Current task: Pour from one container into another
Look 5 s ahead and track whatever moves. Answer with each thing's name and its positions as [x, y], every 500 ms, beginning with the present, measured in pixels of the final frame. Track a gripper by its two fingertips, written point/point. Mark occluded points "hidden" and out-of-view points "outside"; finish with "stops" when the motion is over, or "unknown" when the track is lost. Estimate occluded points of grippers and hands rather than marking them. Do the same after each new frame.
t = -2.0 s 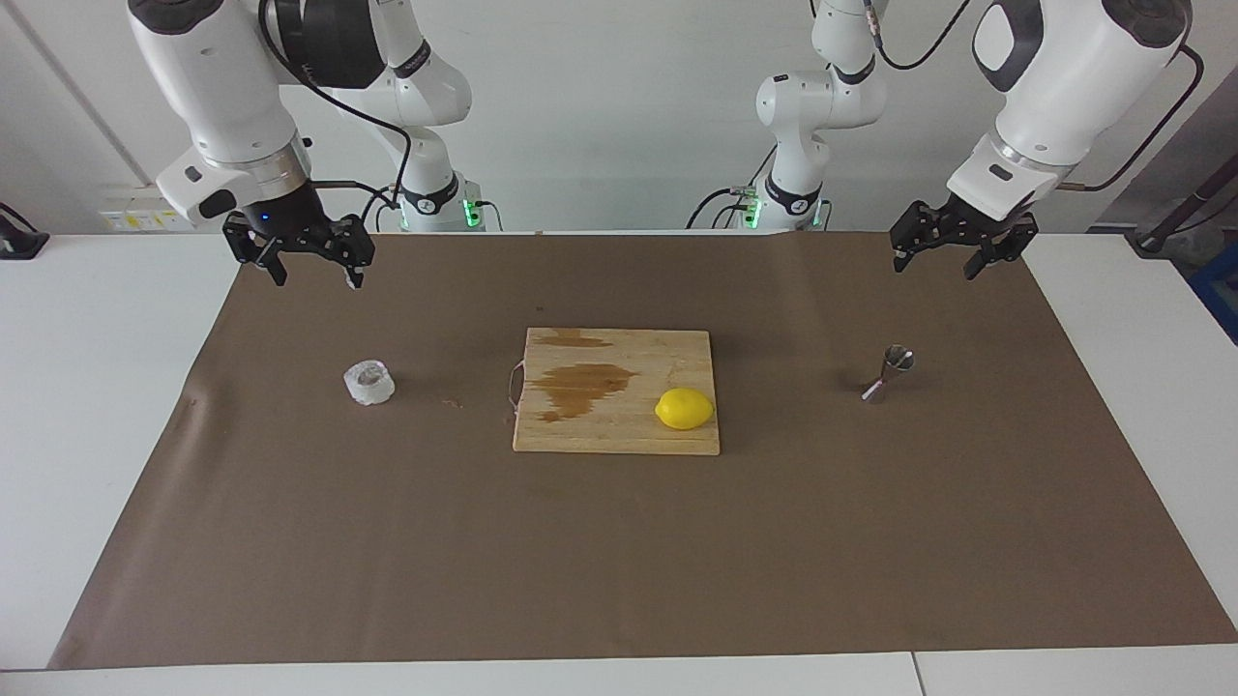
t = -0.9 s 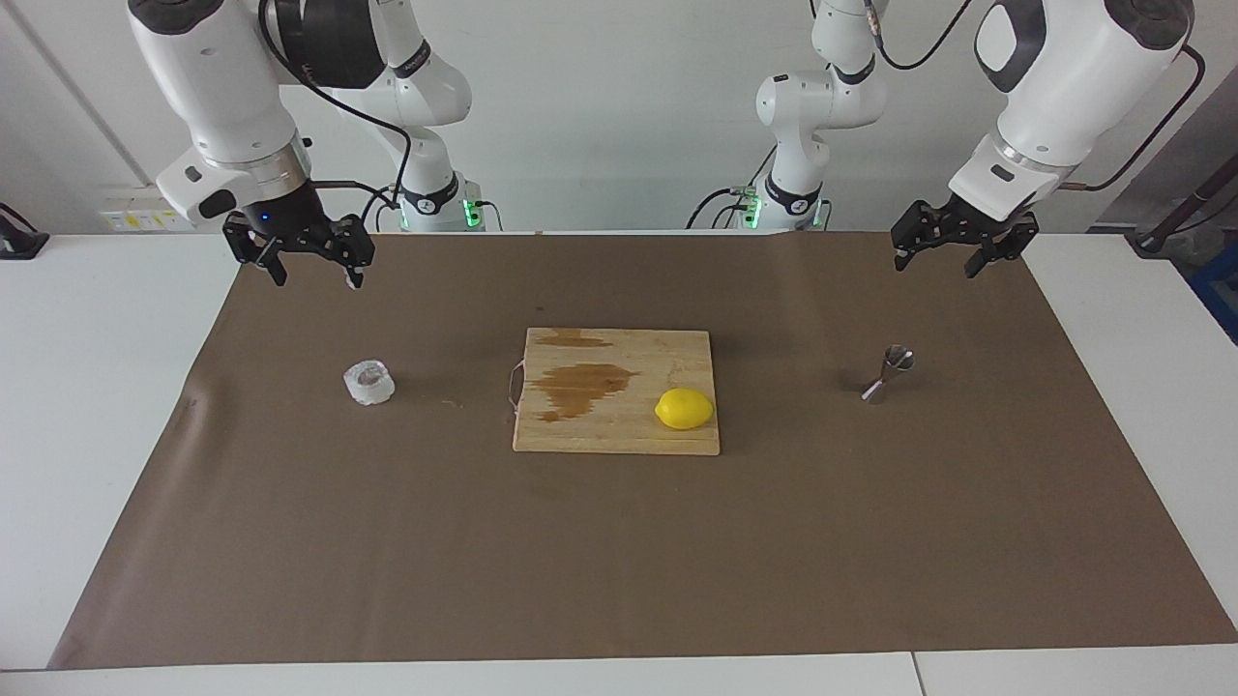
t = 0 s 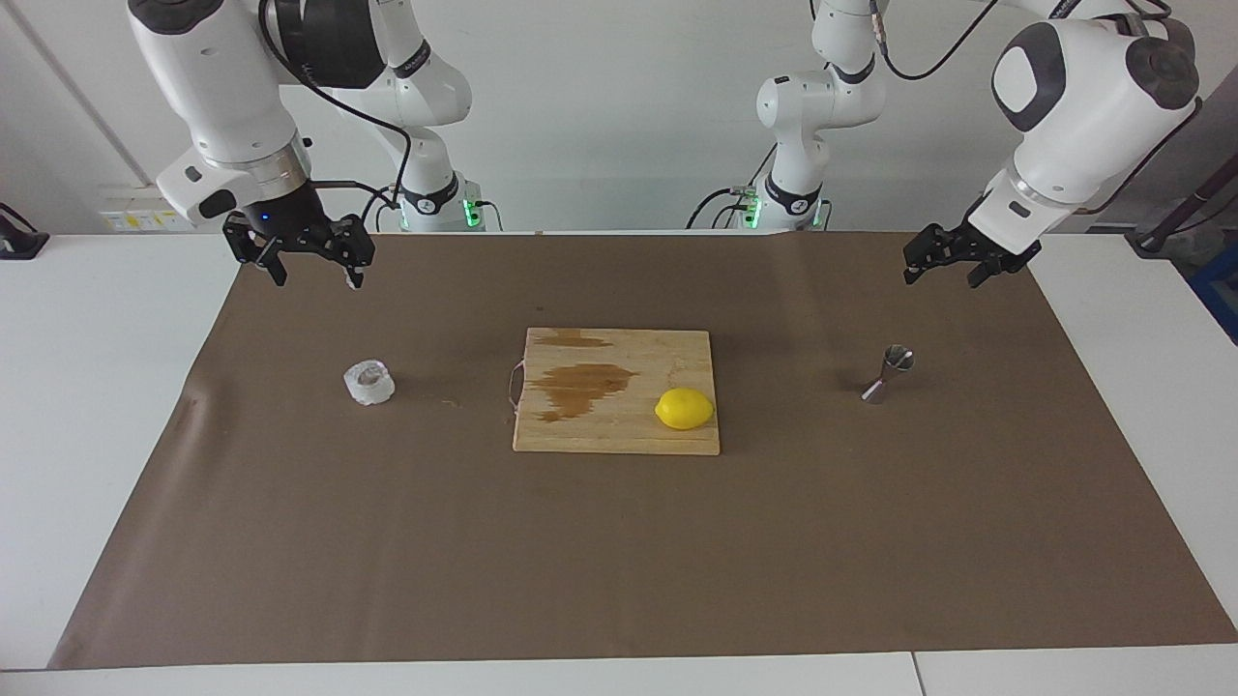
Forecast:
robot's left gripper: [912, 278]/[971, 281] [905, 304]/[952, 301] [898, 295]/[935, 289] [900, 292]/[935, 285] [900, 291]/[932, 284] [902, 306]/[923, 288] [895, 326]/[906, 296] [902, 344]/[903, 309] [908, 367]/[906, 328] [902, 377]/[899, 336] [906, 387]/[900, 345]

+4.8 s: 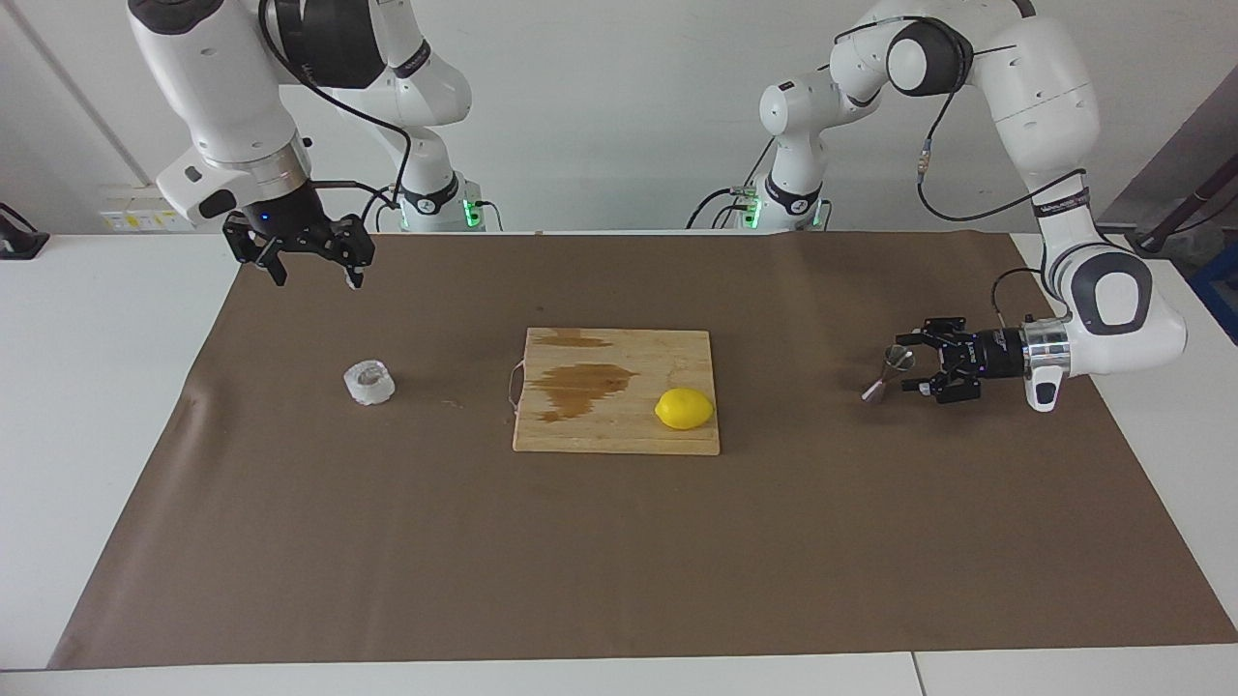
metal jigger: [888, 373] [888, 373] [888, 373] [888, 373] [888, 373] [888, 373] [888, 373] [878, 370] [858, 365] [807, 357] [736, 353]
robot's left gripper: [905, 386]/[899, 344] [907, 387]/[900, 346] [903, 389]/[896, 347] [904, 390]/[896, 347] [905, 388]/[896, 348] [900, 386]/[893, 350] [897, 383]/[891, 355] [894, 379]/[890, 358] [874, 373]/[870, 350] [806, 350]/[806, 324] [746, 363]/[743, 335]

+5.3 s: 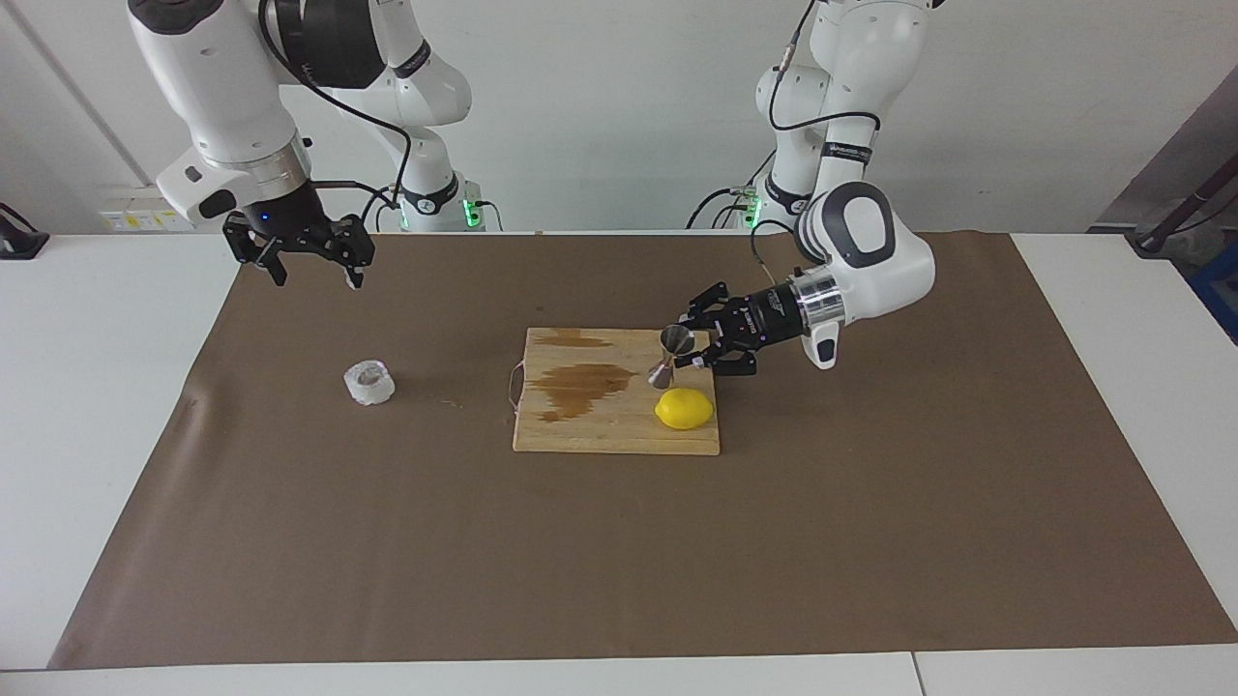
metal jigger: [669, 356] [601, 348] [583, 348] stops
robot's left gripper: [678, 363]/[669, 337] [610, 356]/[595, 333] [586, 353]/[572, 333] [587, 360]/[572, 341] [585, 360]/[571, 341] [586, 362]/[572, 343] [599, 368]/[571, 331] [615, 367]/[583, 329] [632, 372]/[606, 337] [651, 376]/[642, 347] [664, 358]/[686, 343]
robot's right gripper: [284, 280]/[356, 282] [284, 280]/[356, 282] [285, 280]/[356, 282] [288, 280]/[359, 281] [288, 280]/[360, 281] [290, 287]/[362, 282] [291, 286]/[363, 279] [292, 291]/[364, 276] [309, 320]/[368, 287] [323, 346]/[364, 305] [343, 369]/[369, 325]

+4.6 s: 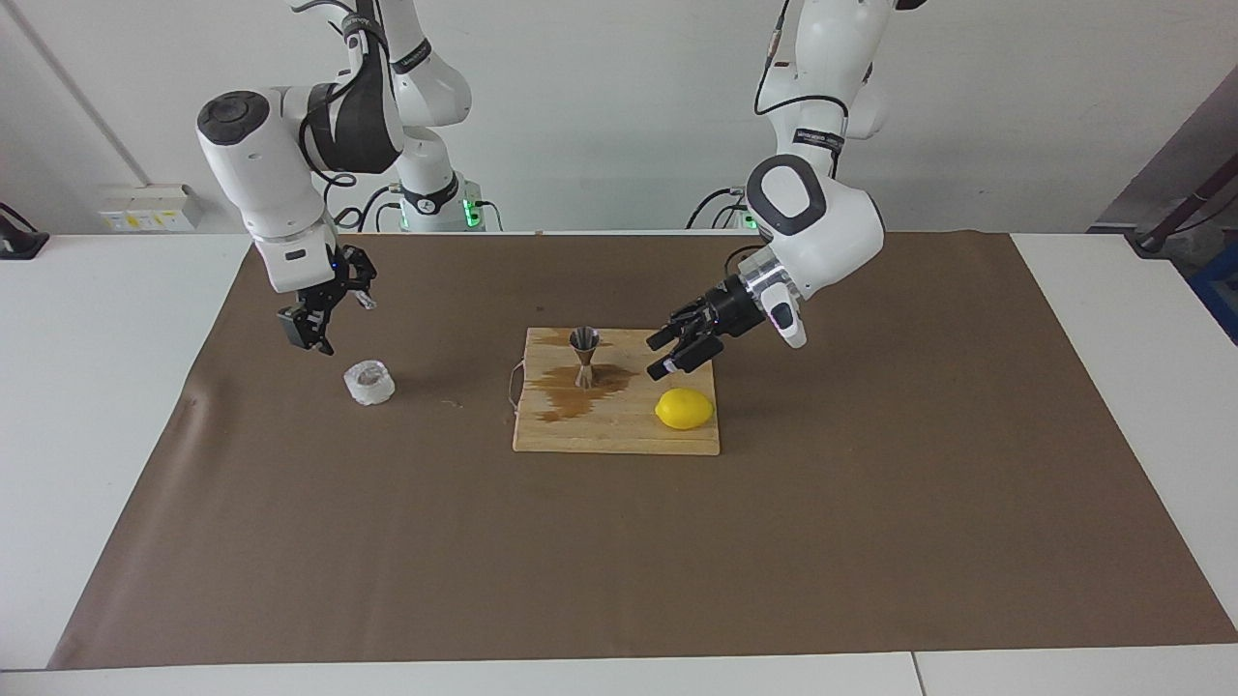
small translucent white cup: [369, 381] [369, 381] [369, 381] [370, 381] [373, 380] [376, 379] [386, 381] [424, 380] [455, 375] [490, 365] [530, 350]
robot's left gripper: [653, 374]/[651, 348] [672, 351]/[701, 339] [750, 347]/[796, 332] [851, 332]/[894, 312] [887, 297]/[940, 279] [895, 267]/[950, 250] [897, 268]/[951, 251] [917, 271]/[971, 255] [907, 266]/[964, 253] [912, 256]/[971, 245] [917, 252]/[975, 240]
robot's right gripper: [329, 351]/[366, 309] [339, 378]/[363, 334] [344, 388]/[364, 344] [357, 400]/[376, 356] [365, 406]/[382, 364] [372, 400]/[381, 378] [380, 405]/[388, 382] [422, 403]/[433, 380] [447, 399]/[459, 376] [476, 389]/[489, 366] [524, 371]/[535, 350]

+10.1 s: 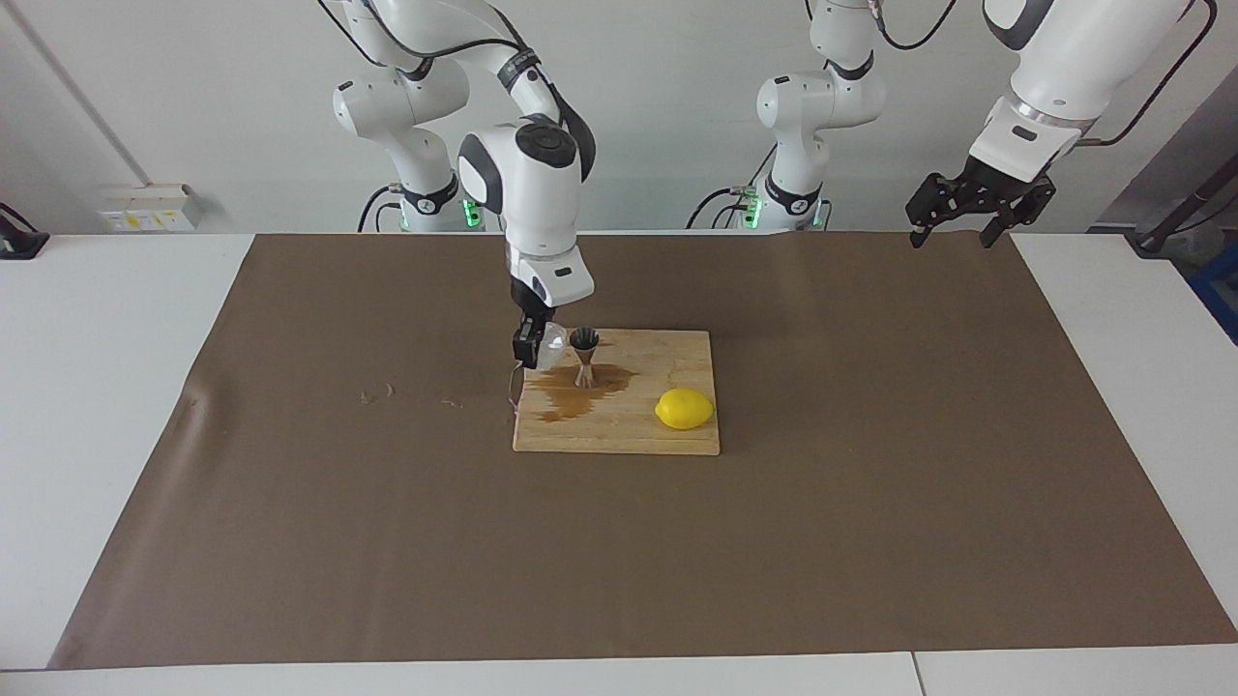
small translucent white cup: [545, 346] [484, 369] [446, 377] [417, 377] stops
robot's right gripper: [530, 367]/[539, 346] [478, 392]/[484, 367] [443, 399]/[448, 375] [416, 399]/[420, 375] [415, 405]/[422, 364] [388, 401]/[411, 356] [334, 391]/[387, 348] [284, 351]/[359, 334] [277, 290]/[349, 298] [293, 264]/[363, 274] [302, 266]/[370, 274]

